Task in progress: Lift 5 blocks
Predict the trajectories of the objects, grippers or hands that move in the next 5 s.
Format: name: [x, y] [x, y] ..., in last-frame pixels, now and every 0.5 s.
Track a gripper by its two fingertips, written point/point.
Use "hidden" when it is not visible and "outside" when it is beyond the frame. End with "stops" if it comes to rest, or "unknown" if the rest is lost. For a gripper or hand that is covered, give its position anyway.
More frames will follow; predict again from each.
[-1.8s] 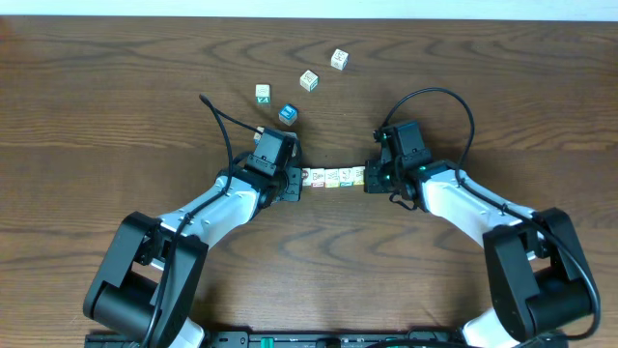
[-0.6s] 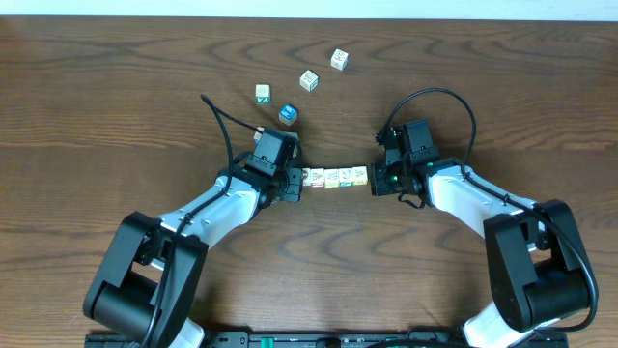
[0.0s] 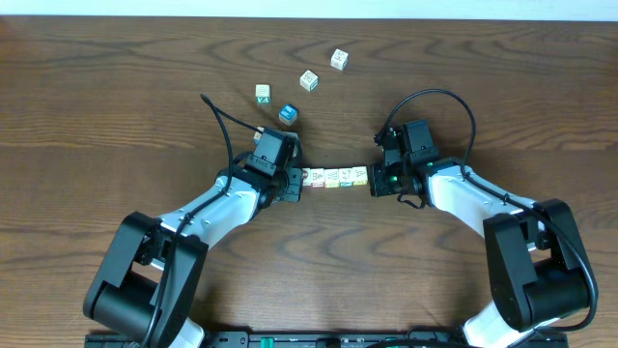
robot's left gripper: [300, 168]/[301, 168] [300, 168]/[301, 168] [300, 168]/[301, 168] [300, 168]/[302, 169] [295, 166]/[297, 166] [279, 158]/[280, 158] [278, 160]/[279, 160] [289, 163]/[290, 163] [290, 163]/[291, 163] [292, 164]/[293, 164] [298, 167]/[299, 167]

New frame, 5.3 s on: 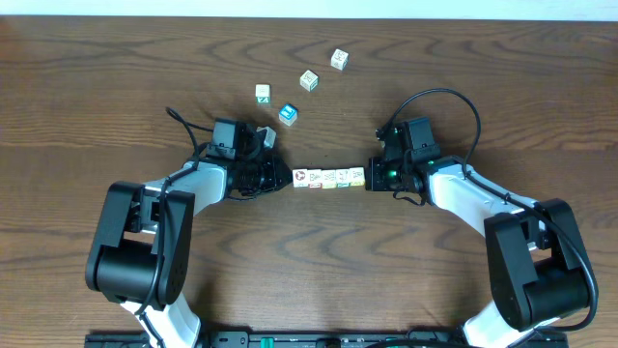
white block with red side: [315, 179] [315, 180] [315, 179] [316, 178] [316, 178] [316, 176] [318, 173] [318, 173] [319, 172] [319, 171] [318, 167]
white block with yellow side: [329, 179] [330, 180] [330, 179] [330, 178] [330, 178] [331, 177] [331, 174] [332, 174] [333, 173] [333, 171] [333, 167]
white block with green side: [343, 178] [344, 179] [344, 177] [344, 176] [344, 176] [344, 175] [346, 174] [347, 173] [348, 173] [348, 170] [347, 165]
white block with yellow side: [357, 177] [358, 178] [358, 176] [358, 174] [358, 174] [359, 173] [360, 173] [361, 172] [362, 172] [362, 168] [362, 163]

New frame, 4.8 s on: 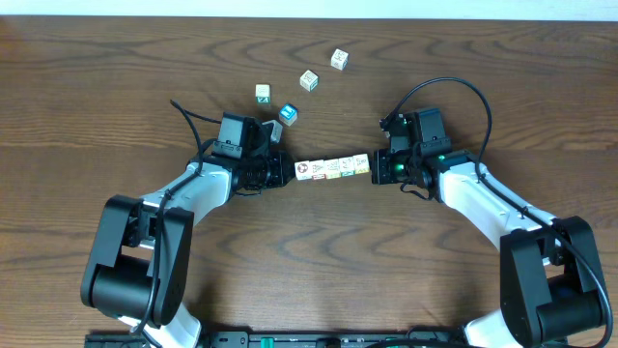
white block with soccer ball picture: [302, 170] [304, 162] [304, 159] [304, 156] [304, 153] [303, 152] [305, 149] stops
white block with red side: [318, 169] [320, 163] [320, 159] [320, 157] [320, 154] [319, 153] [320, 150] stops
white block with yellow side: [332, 168] [334, 164] [334, 160] [335, 158] [335, 155] [334, 154] [336, 152] stops
white block with green side: [347, 166] [349, 164] [350, 160] [350, 158] [350, 155] [350, 153] [351, 153] stops
white block with yellow side: [361, 163] [363, 163] [365, 159] [365, 156] [366, 154] [365, 152] [367, 153] [366, 149] stops
robot's left gripper: [304, 160]/[305, 160] [304, 152]/[305, 152] [305, 148]/[306, 148] [304, 147]/[305, 147] [304, 141]/[305, 141] [304, 141]/[305, 141] [304, 138]/[305, 138] stops
robot's right gripper: [368, 165]/[368, 165] [369, 165]/[369, 165] [370, 162]/[370, 162] [370, 156]/[370, 156] [371, 156]/[371, 156] [371, 155]/[371, 155] [372, 155]/[372, 155] [373, 150]/[373, 150] stops

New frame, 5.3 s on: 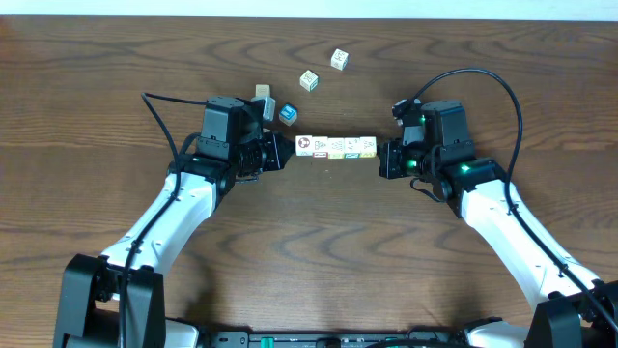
white block with soccer ball picture: [304, 146] [304, 146] [304, 146] [305, 147] [306, 150] [305, 155] [304, 159] [304, 159] [304, 159] [304, 161] [303, 166]
white block with red side: [321, 147] [321, 147] [321, 147] [321, 148] [322, 151] [321, 155] [321, 158] [321, 159] [320, 160] [319, 161] [319, 166]
white block with yellow side: [336, 148] [336, 148] [336, 148] [336, 149] [338, 153] [337, 156] [336, 158] [336, 159] [335, 161] [335, 162] [334, 166]
white block with green side: [352, 148] [352, 148] [352, 148] [353, 149] [353, 152] [352, 155] [351, 157] [351, 158] [351, 160] [350, 162] [349, 165]
white block with yellow side: [368, 147] [368, 147] [368, 147] [368, 148] [369, 151] [368, 153] [367, 155] [367, 157] [366, 158] [366, 161] [364, 163]
robot's left gripper: [304, 134]/[305, 134] [304, 134]/[305, 134] [304, 134]/[305, 134] [304, 135]/[305, 135] [306, 139]/[307, 139] [306, 143]/[307, 143] [305, 148]/[306, 148] [305, 149]/[306, 149] [304, 149]/[306, 149] [305, 150]/[306, 150] [306, 157]/[307, 156]
robot's right gripper: [374, 149]/[374, 149] [374, 149]/[374, 149] [374, 149]/[374, 149] [374, 149]/[374, 149] [375, 155]/[375, 155] [374, 156]/[374, 156] [374, 157]/[374, 157] [373, 159]/[373, 159] [372, 161]/[372, 161] stops

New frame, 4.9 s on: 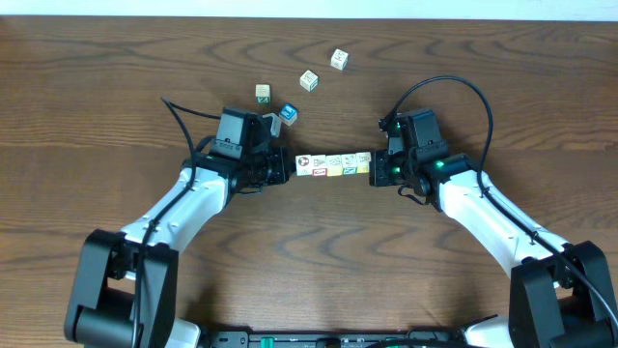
white block with soccer ball picture: [303, 165] [305, 168] [306, 171] [306, 178] [306, 178] [306, 181] stops
white block with red side: [319, 165] [320, 168] [322, 170] [322, 176] [321, 178] [321, 180] stops
white block with yellow side: [334, 165] [335, 168] [336, 170] [336, 174] [335, 177] [335, 179] [334, 182] stops
white block with green side: [349, 164] [350, 167] [351, 169] [351, 170] [349, 176] [348, 178] [348, 180] [349, 183] stops
white block with yellow side: [364, 162] [364, 165] [364, 167] [364, 167] [362, 174] [362, 176] [361, 178] [362, 182] stops
robot's left gripper: [304, 155]/[306, 155] [308, 157]/[309, 157] [307, 162]/[309, 162] [310, 170]/[311, 170] [308, 169]/[309, 169] [308, 176]/[309, 176] [308, 176]/[309, 176] [308, 176]/[309, 176] [308, 176]/[309, 176] [309, 176]/[311, 176] [303, 174]/[312, 174]
robot's right gripper: [370, 165]/[370, 165] [371, 167]/[371, 167] [370, 169]/[370, 169] [371, 168]/[371, 168] [368, 176]/[368, 176] [368, 176]/[368, 176] [368, 179]/[368, 179] [369, 183]/[369, 183] [370, 183]/[370, 183] [373, 186]/[374, 186] [376, 187]/[390, 185]

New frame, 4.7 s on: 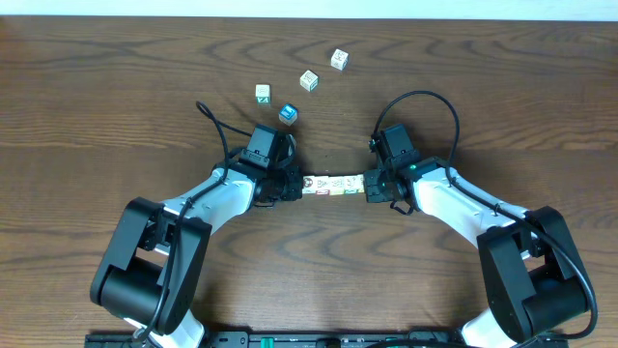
robot's left gripper: [308, 176]/[310, 176] [300, 173]/[312, 174] [295, 175]/[308, 175] [282, 170]/[300, 171] [240, 140]/[266, 140] [137, 104]/[187, 101] [69, 176]/[135, 172] [78, 182]/[143, 179] [90, 154]/[157, 156] [150, 179]/[199, 184] [165, 188]/[208, 193]
robot's right gripper: [372, 186]/[381, 185] [377, 189]/[393, 187] [374, 191]/[387, 189] [382, 191]/[394, 190] [417, 148]/[453, 157] [425, 73]/[469, 80] [433, 58]/[479, 66] [425, 115]/[468, 121] [424, 146]/[467, 151] stops

